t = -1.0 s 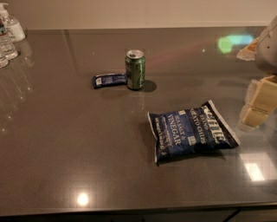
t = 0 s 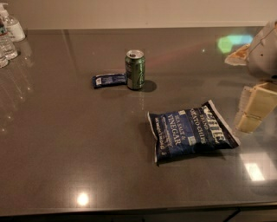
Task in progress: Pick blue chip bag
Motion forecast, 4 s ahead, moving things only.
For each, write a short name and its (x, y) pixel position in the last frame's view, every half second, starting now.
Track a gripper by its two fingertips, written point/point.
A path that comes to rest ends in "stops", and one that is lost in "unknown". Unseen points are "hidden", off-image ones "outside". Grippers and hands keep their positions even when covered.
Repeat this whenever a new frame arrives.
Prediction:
blue chip bag: (191, 132) (191, 132) (191, 132) (191, 133) (190, 132) (188, 130) (186, 128) (185, 103) (184, 78)
robot gripper: (226, 61)/(240, 134) (204, 76)/(225, 147) (189, 90)/(214, 158) (183, 100)/(211, 163) (181, 106)/(204, 158) (180, 110)/(195, 147) (180, 114)/(187, 136) (178, 88)/(185, 112) (177, 62)/(183, 88)

